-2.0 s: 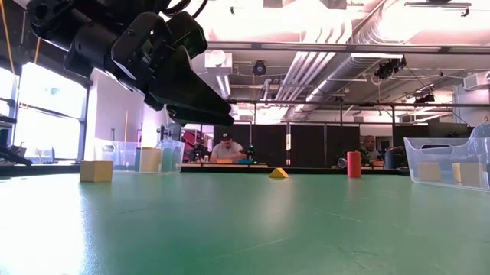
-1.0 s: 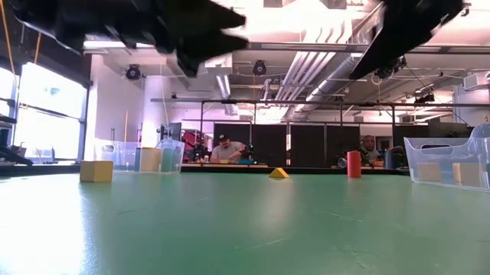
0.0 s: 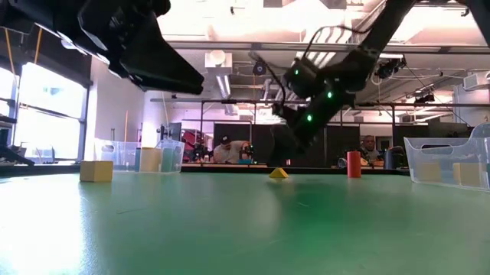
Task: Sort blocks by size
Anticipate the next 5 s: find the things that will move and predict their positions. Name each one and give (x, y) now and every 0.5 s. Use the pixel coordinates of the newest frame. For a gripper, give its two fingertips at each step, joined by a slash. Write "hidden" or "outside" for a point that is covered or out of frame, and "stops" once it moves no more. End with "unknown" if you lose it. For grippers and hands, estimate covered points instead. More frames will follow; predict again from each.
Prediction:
yellow triangular block: (279, 173) (282, 170) (297, 157) hidden hidden hidden hidden hidden hidden hidden hidden
robot's left gripper: (203, 90)/(203, 82) (209, 100)/(210, 93) (208, 97)/(213, 92) (212, 89)/(217, 85) (219, 84)/(224, 79) (219, 85)/(224, 81) (220, 86)/(225, 82) (224, 85)/(229, 80) (228, 90)/(234, 84) stops
robot's right gripper: (267, 164)/(276, 162) (273, 179)/(279, 177) (292, 147)/(295, 145) (401, 109)/(398, 110) outside outside outside (472, 108)/(471, 110) (350, 126)/(353, 121) (346, 136)/(356, 134) (348, 157)/(360, 155)

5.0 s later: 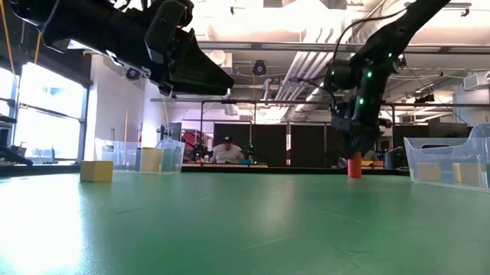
red cylinder block: (354, 164) (353, 164) (280, 125) (277, 69) (278, 47) (278, 43) (278, 39) (279, 37) (282, 39) (285, 40) (282, 52)
robot's left gripper: (228, 91)/(233, 84) (228, 91)/(233, 85) (218, 77)/(224, 78) (241, 67)/(241, 70) (244, 22)/(246, 33) (278, 36)/(285, 51) (269, 44)/(278, 53) (270, 38)/(279, 45) (273, 37)/(283, 41) (276, 29)/(284, 37) (273, 27)/(280, 35)
robot's right gripper: (348, 157)/(360, 155) (346, 162)/(352, 161) (277, 117)/(280, 123) (278, 57)/(275, 69) (280, 32)/(276, 46) (280, 30)/(276, 44) (280, 27)/(276, 41) (280, 27)/(276, 41) (280, 28)/(276, 42) (291, 25)/(285, 40) (284, 49)/(278, 63)

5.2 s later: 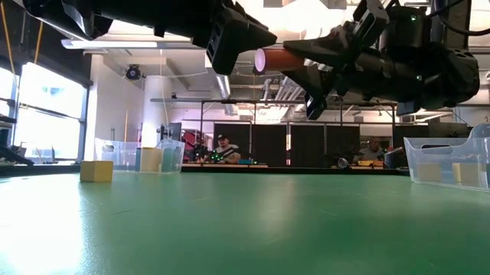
red cylinder block: (279, 60) (279, 62) (279, 63) (277, 61) (272, 61) (269, 52) (267, 44) (267, 44) (257, 50) (214, 86) (166, 118)
robot's left gripper: (269, 32)/(276, 40) (269, 35)/(277, 47) (263, 42)/(271, 59) (264, 43)/(272, 58) (255, 54)/(262, 72) (252, 46)/(262, 60) (253, 45)/(262, 57) (256, 40)/(265, 50) (252, 46)/(258, 52) (235, 68)/(239, 71) (148, 123)/(152, 125)
robot's right gripper: (284, 47)/(277, 62) (283, 47)/(277, 62) (284, 43)/(277, 58) (282, 35)/(275, 51) (272, 45)/(270, 60) (268, 32)/(265, 48) (268, 30)/(265, 46) (267, 33)/(264, 49) (269, 35)/(263, 57) (263, 82)/(261, 101) (262, 82)/(262, 100)

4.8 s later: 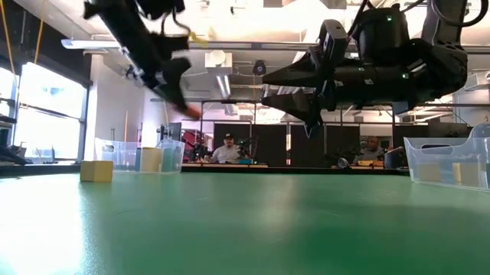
red cylinder block: (186, 111) (137, 129) (125, 157) (135, 160) stops
robot's left gripper: (180, 107)/(184, 108) (133, 123)/(136, 125) (120, 150)/(124, 153) (132, 144)/(137, 147) (135, 119)/(140, 123) (151, 88)/(157, 89) (142, 84)/(145, 80) (97, 136)/(97, 133) (66, 162)/(79, 164) (89, 170)/(108, 171) (90, 180)/(107, 182)

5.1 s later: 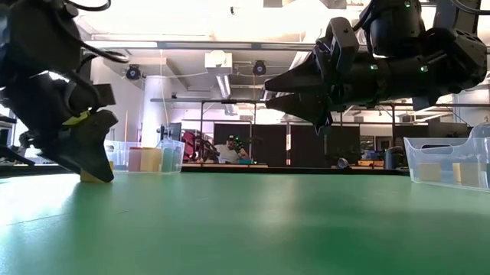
yellow cube block: (96, 171) (141, 142) (190, 74) (205, 56) (203, 60) (221, 65) (330, 78) (445, 95) (448, 138) (449, 173) (449, 173)
robot's left gripper: (93, 179)/(107, 182) (172, 133)/(173, 131) (221, 58)/(218, 44) (219, 65)/(216, 53) (218, 68)/(215, 55) (217, 72)/(214, 57) (211, 95)/(209, 80) (211, 96)/(211, 82) (211, 97)/(210, 83) (205, 93)/(203, 81) (38, 85)/(31, 72)
robot's right gripper: (265, 87)/(266, 103) (272, 66)/(268, 81) (240, 66)/(234, 50) (223, 56)/(214, 36) (213, 88)/(198, 55) (208, 75)/(202, 59) (329, 79)/(325, 66) (455, 102)/(463, 99) (472, 158)/(478, 152) (434, 131)/(440, 124) (339, 86)/(345, 85)

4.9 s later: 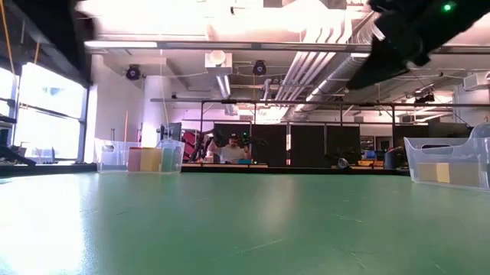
blue cube block: hidden hidden hidden hidden hidden (139, 140) (219, 117) (228, 101) (232, 91) (260, 96) (403, 107)
robot's left gripper: (95, 83)/(89, 74) outside outside outside outside (147, 130)/(152, 129) (233, 116)/(235, 105) (221, 105)/(222, 94) (230, 92)/(231, 80) (230, 91)/(231, 73) (225, 110)/(227, 87)
robot's right gripper: (348, 89)/(355, 89) (332, 101)/(337, 98) (333, 112)/(338, 109) (333, 112)/(337, 110) (332, 112)/(337, 110) (317, 72)/(314, 73) (277, 118)/(266, 104) (243, 106)/(239, 84) (233, 99)/(232, 80) (234, 93)/(234, 85) (398, 107)/(392, 108)

